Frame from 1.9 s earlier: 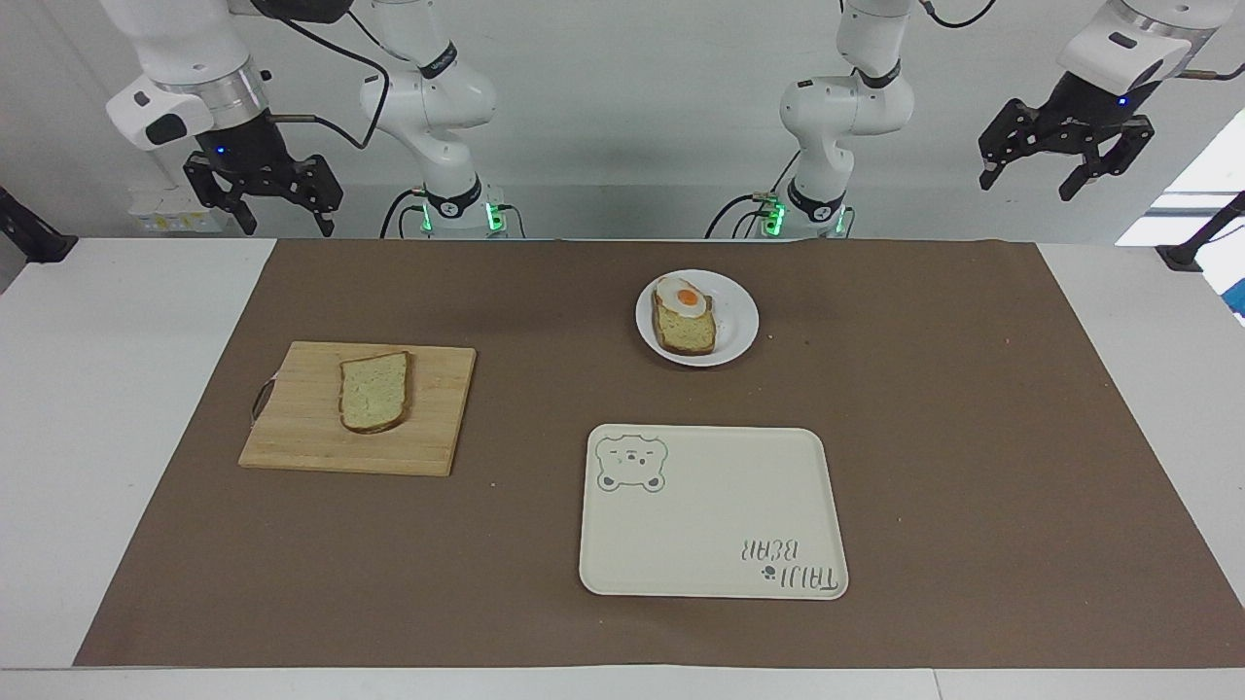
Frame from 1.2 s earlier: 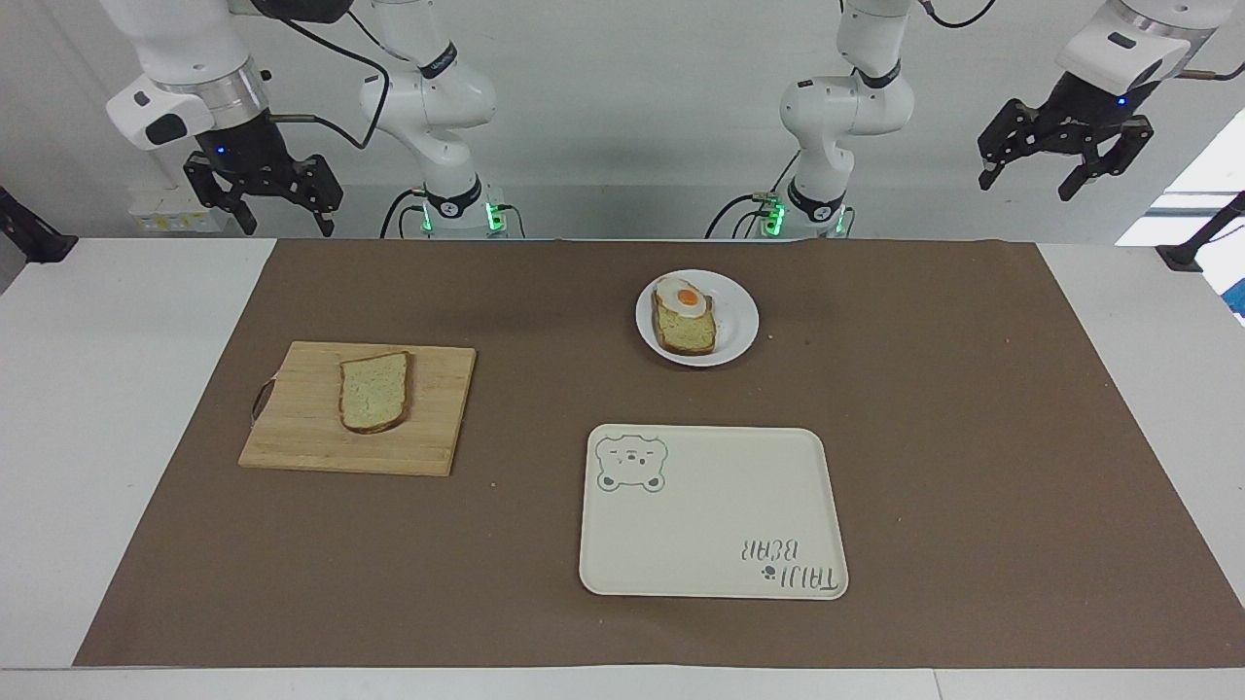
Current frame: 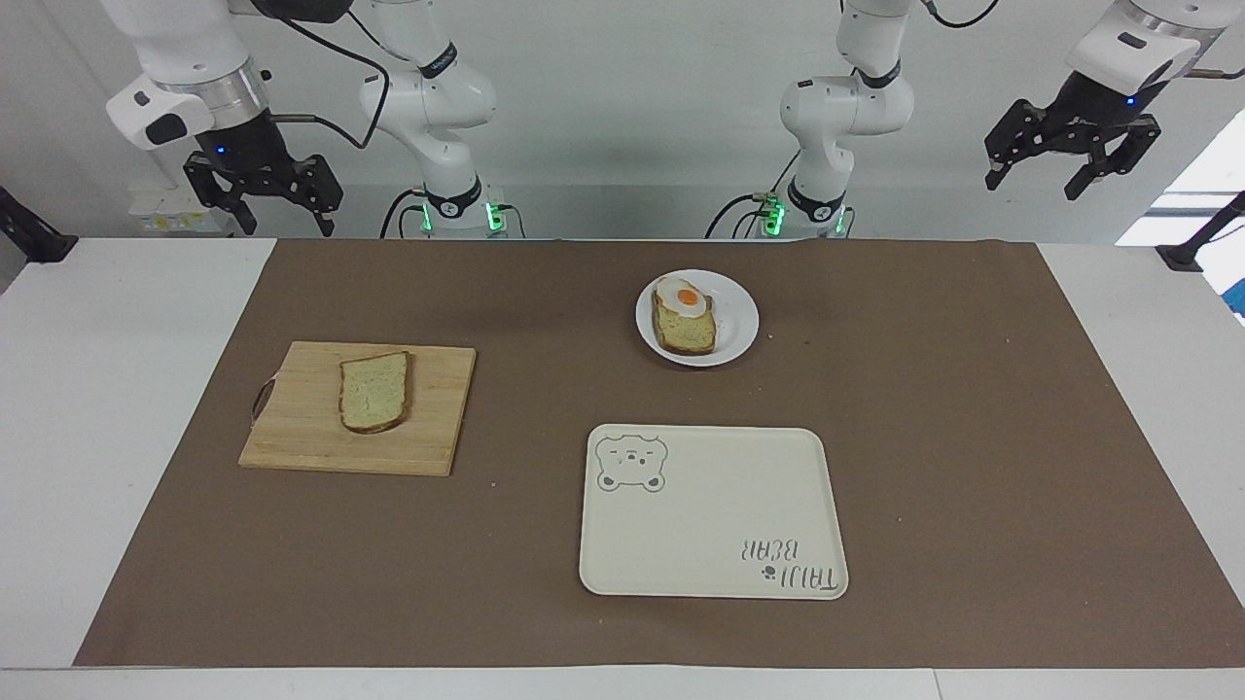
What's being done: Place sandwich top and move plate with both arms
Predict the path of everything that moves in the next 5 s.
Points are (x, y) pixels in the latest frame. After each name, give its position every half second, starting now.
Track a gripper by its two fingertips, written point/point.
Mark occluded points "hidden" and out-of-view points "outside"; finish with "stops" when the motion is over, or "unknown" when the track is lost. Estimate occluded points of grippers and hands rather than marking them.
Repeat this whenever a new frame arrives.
robot's right gripper: (254, 229)/(326, 231) (255, 228)/(327, 231) (270, 223)/(338, 221) (259, 221)/(329, 223) (258, 222)/(329, 223) (257, 221)/(328, 223) (257, 221)/(328, 223) (253, 220)/(324, 222) (253, 220)/(324, 222) (256, 224)/(326, 226) (268, 258)/(336, 257)

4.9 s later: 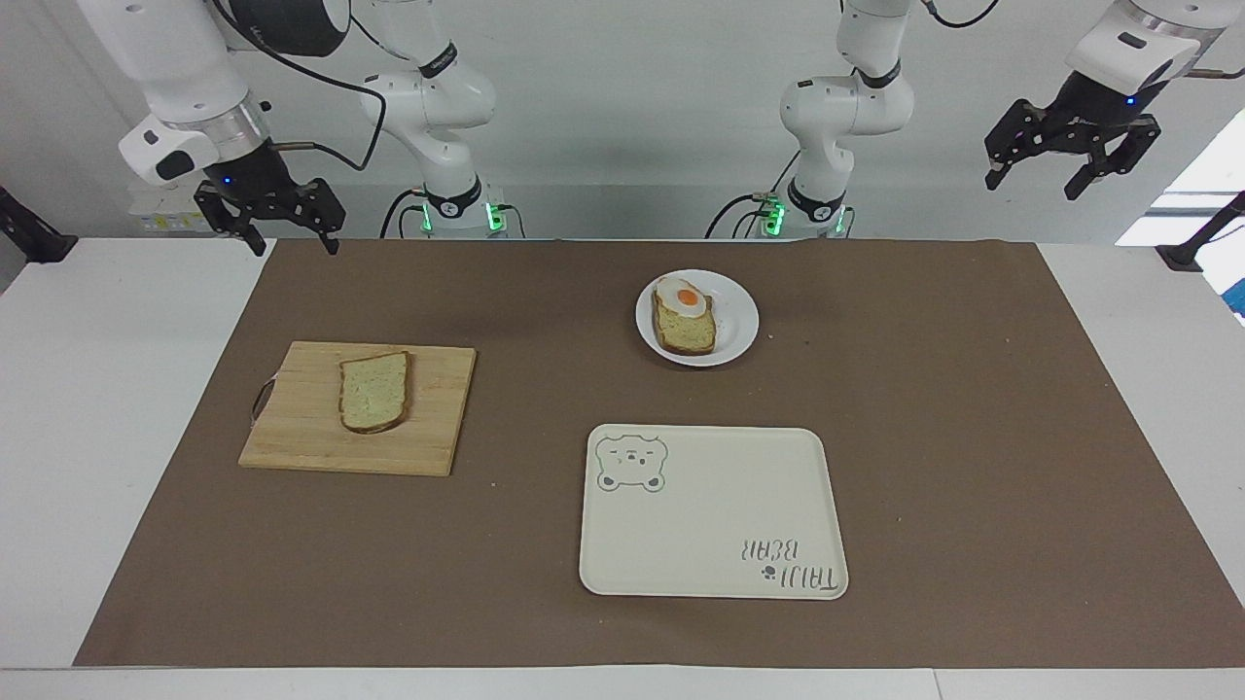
robot's left gripper: (994, 184)/(1068, 192) (974, 184)/(1045, 195) (908, 178)/(973, 193) (908, 177)/(972, 193) (925, 188)/(993, 201) (955, 210)/(1029, 223) (967, 209)/(1043, 220) (973, 209)/(1050, 219) (975, 205)/(1051, 214) (976, 209)/(1053, 218) (984, 209)/(1059, 219)
robot's right gripper: (262, 250)/(331, 249) (287, 290)/(351, 286) (298, 345)/(359, 337) (299, 386)/(357, 376) (313, 414)/(367, 401) (318, 418)/(369, 402) (326, 415)/(374, 400) (345, 413)/(363, 408) (350, 411)/(357, 409) stops

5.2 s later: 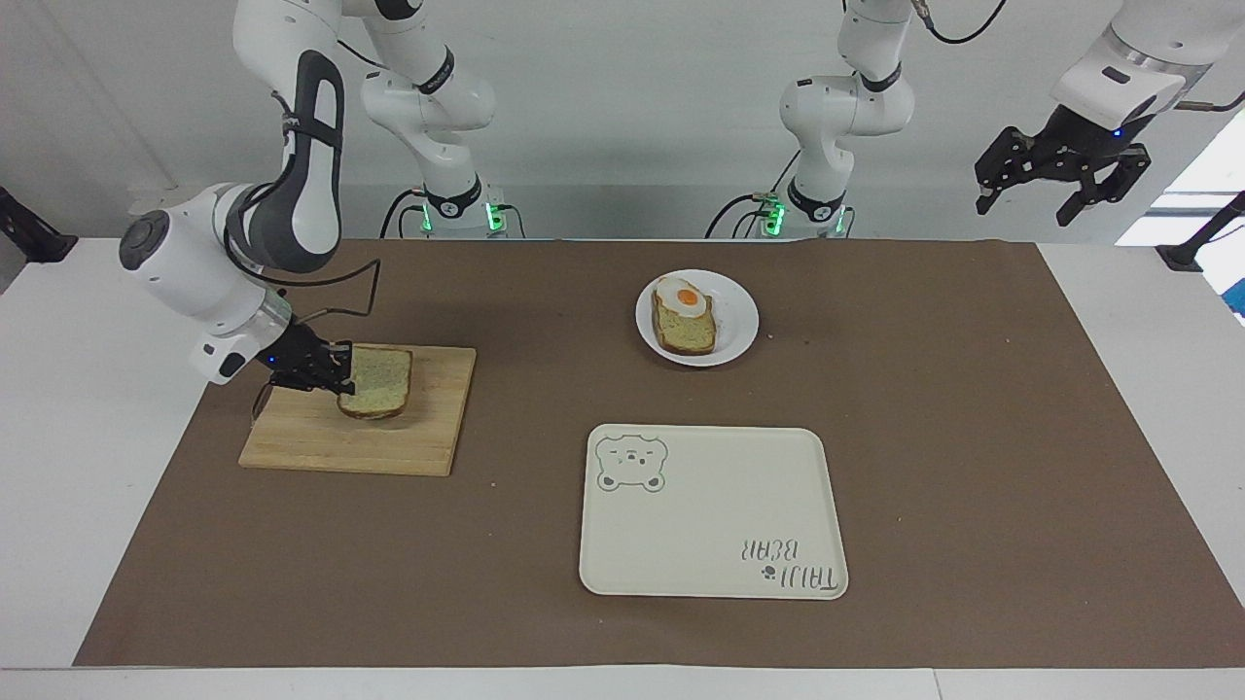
plain bread slice: (375, 381) (378, 357) (403, 327) (454, 315) (518, 305) (578, 295) (642, 294) (693, 301) stops
robot's right gripper: (345, 393)/(351, 391) (347, 364)/(352, 362) (371, 337)/(376, 335) (429, 328)/(434, 326) (492, 319)/(497, 317) (550, 309)/(555, 307) (616, 306)/(622, 304) (680, 309)/(685, 307) (689, 313)/(694, 312) (684, 317)/(689, 316) (679, 318)/(684, 317)

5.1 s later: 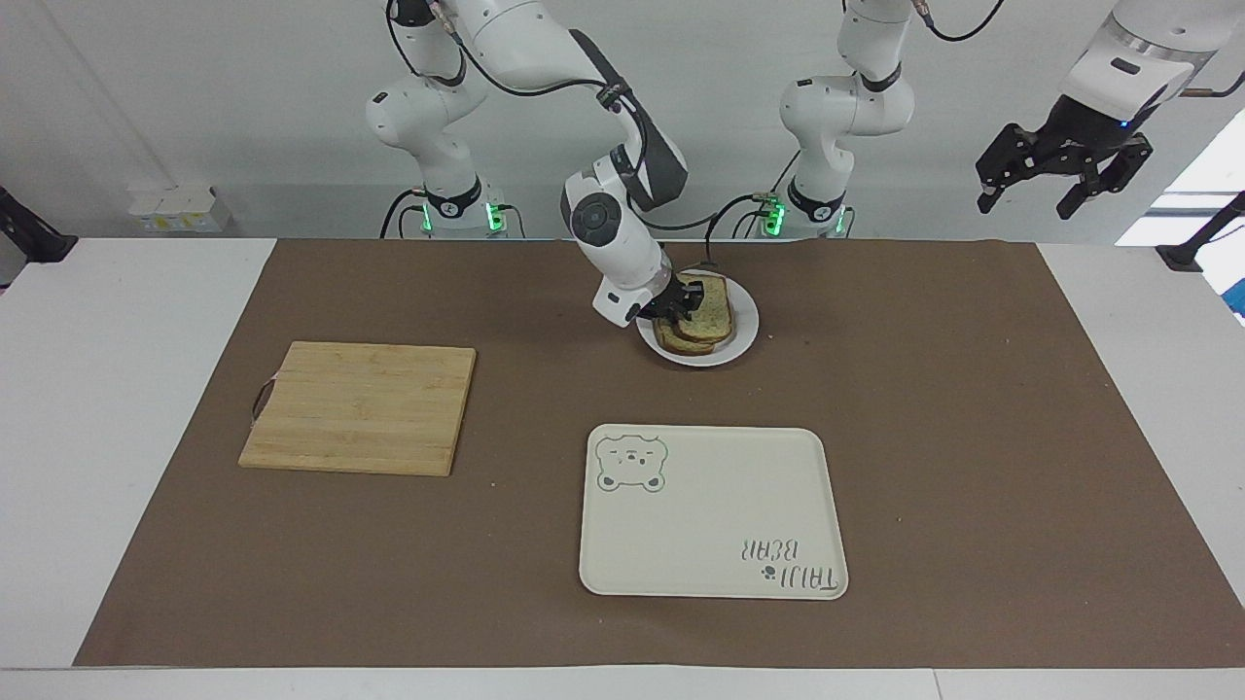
robot's left gripper: (987, 207)/(1061, 212) (987, 207)/(1061, 212) (987, 207)/(1061, 211) (983, 206)/(1058, 211) (967, 206)/(1040, 213) (911, 222)/(972, 236) (832, 269)/(881, 285) (788, 288)/(828, 306) (769, 299)/(802, 319) (758, 302)/(786, 324) (742, 304)/(769, 326)
robot's right gripper: (675, 319)/(686, 317) (651, 325)/(696, 314) (619, 339)/(668, 325) (561, 319)/(615, 308) (528, 291)/(582, 282) (475, 292)/(531, 289) (409, 289)/(466, 293) (365, 270)/(421, 278) (349, 265)/(408, 272) (296, 257)/(356, 262) (265, 227)/(333, 231)

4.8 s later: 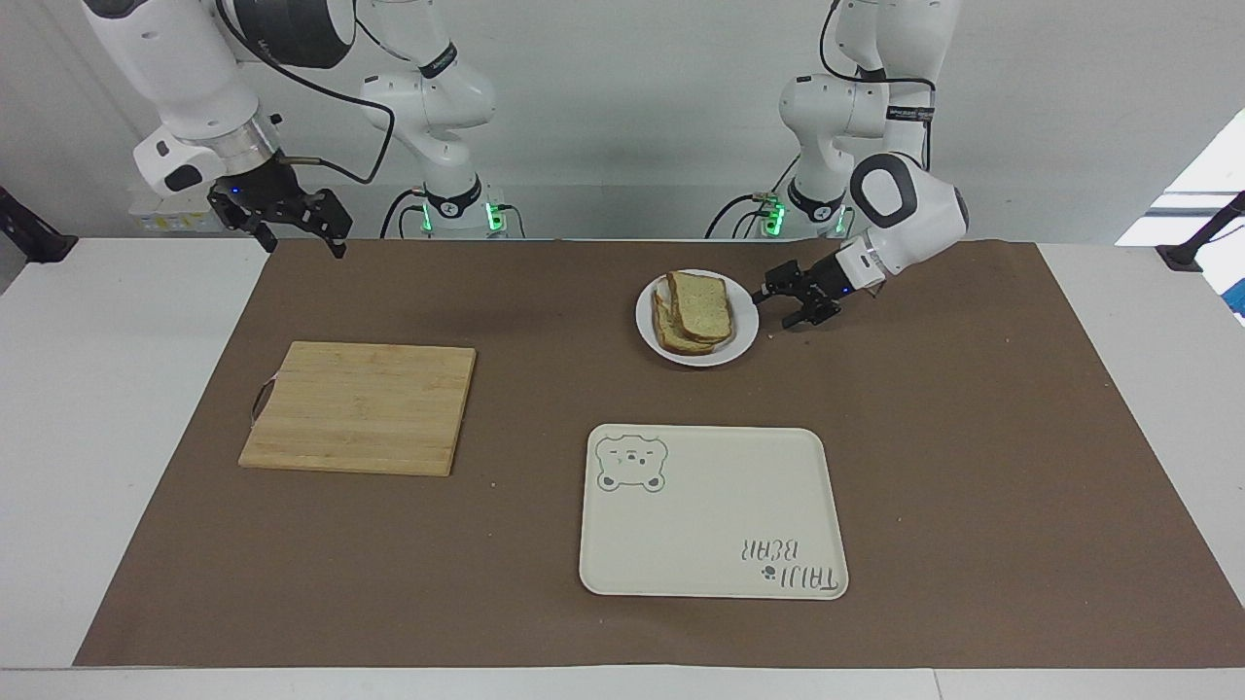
plain bread slice: (700, 305) (700, 305) (700, 305) (700, 305) (694, 303) (682, 296) (675, 300) (706, 339) (728, 413) (721, 473) (706, 480)
white round plate: (696, 317) (696, 317) (696, 317) (696, 317) (690, 315) (679, 307) (671, 312) (703, 350) (726, 425) (719, 486) (702, 492)
bread slice with fried egg: (683, 319) (683, 319) (683, 319) (683, 319) (679, 317) (667, 309) (659, 316) (689, 356) (709, 431) (700, 492) (686, 497)
robot's left gripper: (754, 304)/(782, 326) (733, 302)/(761, 324) (734, 305)/(757, 322) (736, 310)/(749, 319) (735, 311)/(738, 313) (723, 303)/(726, 304) (717, 303)/(718, 305) (753, 340)/(755, 342) (783, 417)/(785, 419) (775, 480)/(777, 482) (757, 477)/(758, 478)
robot's right gripper: (274, 247)/(339, 252) (254, 220)/(324, 222) (235, 205)/(305, 208) (251, 206)/(323, 206) (263, 213)/(336, 213) stops

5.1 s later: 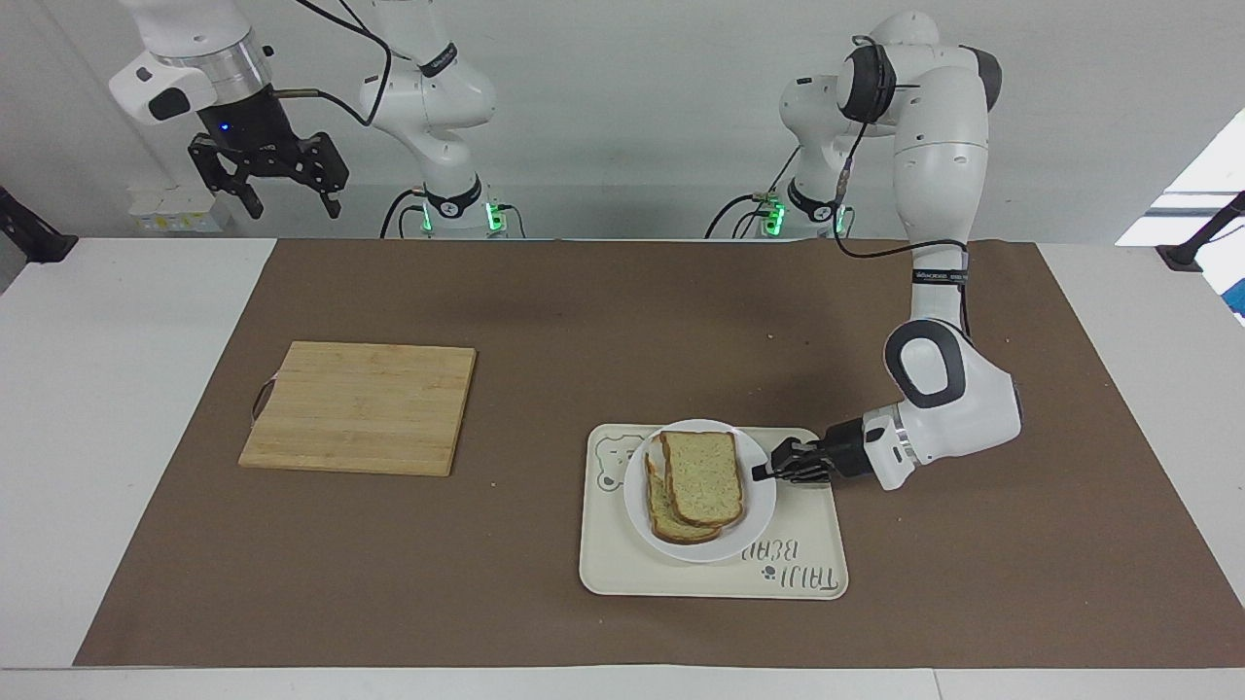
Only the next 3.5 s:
robot's left gripper: (755, 477)/(757, 478) (762, 474)/(773, 480) (832, 443)/(883, 462) (916, 352)/(988, 371) (992, 209)/(1070, 220) (1022, 156)/(1102, 163) (1020, 148)/(1099, 155) (1011, 145)/(1085, 148)

